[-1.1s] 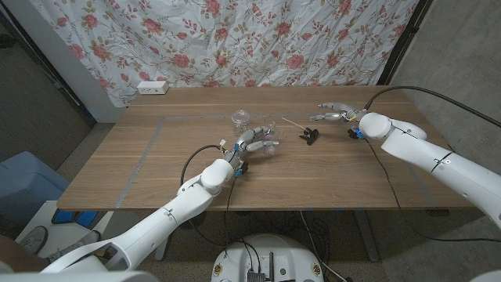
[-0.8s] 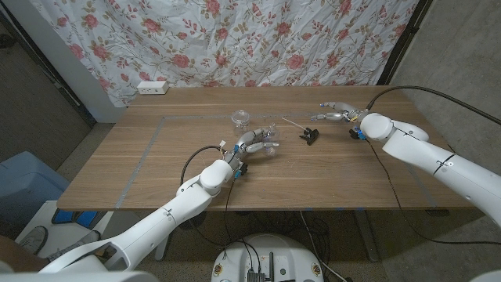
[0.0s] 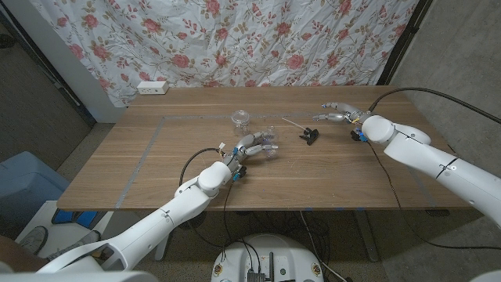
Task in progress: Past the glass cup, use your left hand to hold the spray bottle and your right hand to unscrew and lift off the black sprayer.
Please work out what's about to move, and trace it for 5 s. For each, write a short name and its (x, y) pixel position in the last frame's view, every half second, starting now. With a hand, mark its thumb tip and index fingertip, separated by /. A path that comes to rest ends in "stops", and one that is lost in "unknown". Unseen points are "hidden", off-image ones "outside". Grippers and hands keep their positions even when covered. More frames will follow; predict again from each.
left robot hand: (278, 147)/(268, 135) (277, 147)/(269, 134) (277, 146)/(269, 133) (277, 147)/(270, 133) (277, 149)/(271, 132) (276, 149)/(269, 132) (276, 149)/(267, 130) (272, 147)/(264, 128) (267, 146)/(258, 128) (258, 145)/(249, 127) (247, 142)/(240, 126)
right robot hand: (312, 118)/(321, 106) (312, 118)/(322, 106) (313, 118)/(322, 107) (313, 118)/(322, 107) (314, 118)/(322, 107) (313, 117)/(323, 106) (313, 116)/(323, 104) (313, 114)/(324, 104) (314, 112)/(324, 102) (313, 109)/(323, 100) (313, 104)/(321, 97)

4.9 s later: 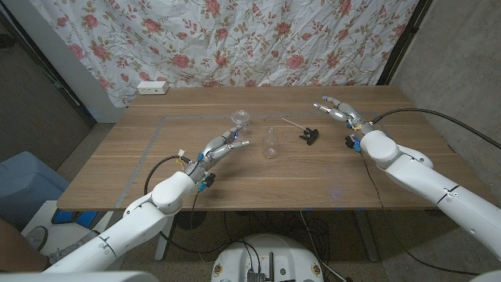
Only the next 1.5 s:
left robot hand: (249, 143)/(242, 126) (238, 138)/(232, 124) (229, 133)/(223, 121) (225, 129)/(218, 119)
right robot hand: (313, 105)/(322, 98) (311, 101)/(319, 96) (314, 105)/(316, 96) (319, 113)/(315, 96)

